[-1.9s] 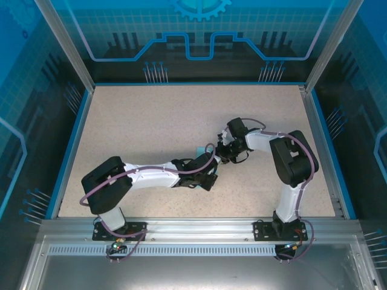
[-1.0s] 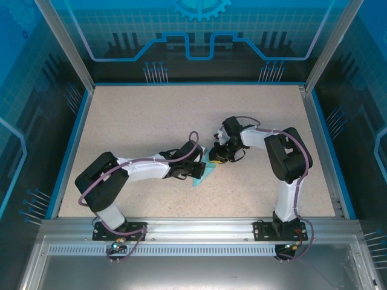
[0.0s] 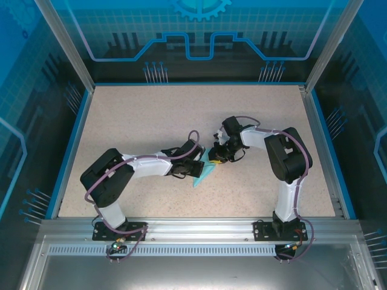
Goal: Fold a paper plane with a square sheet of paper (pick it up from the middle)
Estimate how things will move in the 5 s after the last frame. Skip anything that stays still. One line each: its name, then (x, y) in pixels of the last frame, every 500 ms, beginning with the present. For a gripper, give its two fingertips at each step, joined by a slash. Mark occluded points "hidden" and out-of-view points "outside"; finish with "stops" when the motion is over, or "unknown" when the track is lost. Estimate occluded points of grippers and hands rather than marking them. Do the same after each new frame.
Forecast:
robot's right gripper: (209, 161)/(211, 162) (209, 161)/(211, 162) (209, 161)/(211, 162) (209, 161)/(211, 162) (212, 159)/(214, 160) (208, 172)/(209, 172) (205, 171)/(205, 171) (205, 172)/(206, 173) (206, 173)/(207, 173) (205, 166)/(206, 167) (206, 170)/(207, 170)

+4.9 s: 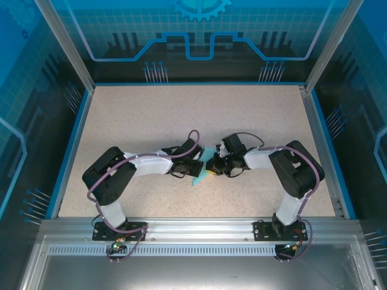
robot's right gripper: (206, 170)/(207, 170) (210, 166)/(211, 166) (213, 168)/(213, 168) (210, 163)/(211, 163) (210, 162)/(210, 163) (210, 162)/(210, 163) (210, 163)/(210, 163) (212, 166)/(212, 166) (212, 164)/(212, 164) (214, 165)/(214, 165) (208, 162)/(209, 163)

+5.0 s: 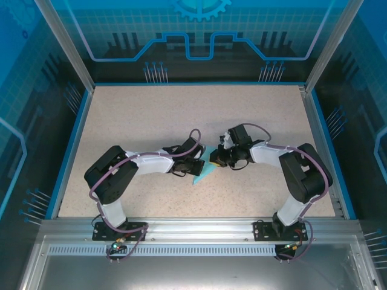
robot's left gripper: (199, 169)/(199, 169) (198, 168)/(199, 169) (194, 162)/(201, 162) (200, 175)/(204, 174) (198, 178)/(201, 177) (195, 179)/(197, 179) (199, 179)/(201, 179) (195, 182)/(197, 182) (188, 186)/(189, 185) (200, 168)/(201, 168) (198, 172)/(198, 172)

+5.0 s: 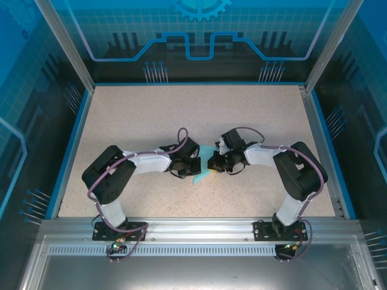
robot's left gripper: (198, 172)/(198, 172) (198, 171)/(198, 171) (198, 171)/(198, 171) (198, 171)/(198, 171) (197, 172)/(198, 171) (202, 171)/(204, 170) (205, 173)/(206, 172) (200, 175)/(201, 175) (195, 179)/(198, 178) (197, 177)/(199, 176) (188, 177)/(191, 175)
robot's right gripper: (208, 168)/(208, 169) (207, 171)/(207, 171) (218, 165)/(219, 165) (212, 162)/(213, 163) (209, 169)/(210, 169) stops

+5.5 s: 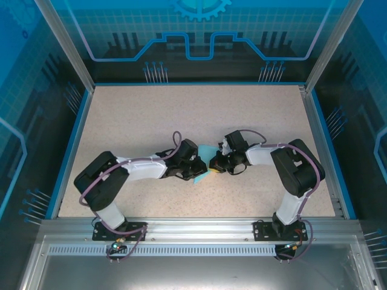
robot's left gripper: (204, 172)/(206, 171) (196, 180)/(198, 179) (185, 184)/(188, 183) (200, 167)/(202, 167) (197, 170)/(199, 170) (197, 170)/(198, 169) (196, 173)/(206, 173) (196, 173)/(206, 177) (196, 173)/(203, 175) (198, 174)/(200, 175) (199, 177)/(199, 177)
robot's right gripper: (210, 168)/(210, 169) (210, 169)/(210, 169) (209, 168)/(210, 169) (211, 167)/(212, 168) (216, 164)/(221, 167) (210, 165)/(214, 167) (209, 165)/(211, 166) (209, 164)/(210, 165) (208, 164)/(210, 165) (208, 162)/(210, 163) (211, 164)/(215, 166)

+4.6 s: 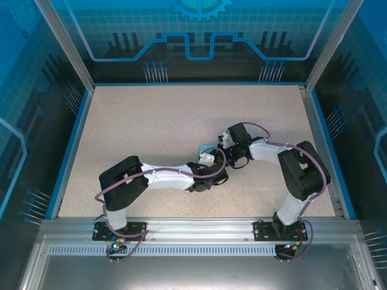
robot's left gripper: (199, 174)/(200, 174) (200, 177)/(200, 177) (201, 177)/(201, 177) (201, 177)/(201, 177) (201, 177)/(201, 177) (201, 177)/(201, 177) (198, 179)/(198, 179) (197, 180)/(197, 180) (195, 180)/(196, 180) (195, 180)/(198, 179) (190, 181)/(197, 181)
robot's right gripper: (208, 162)/(210, 163) (213, 164)/(217, 166) (218, 167)/(225, 170) (222, 160)/(229, 164) (229, 163)/(237, 167) (226, 159)/(232, 163) (218, 164)/(222, 166) (206, 166)/(208, 167) (200, 164)/(202, 165) stops

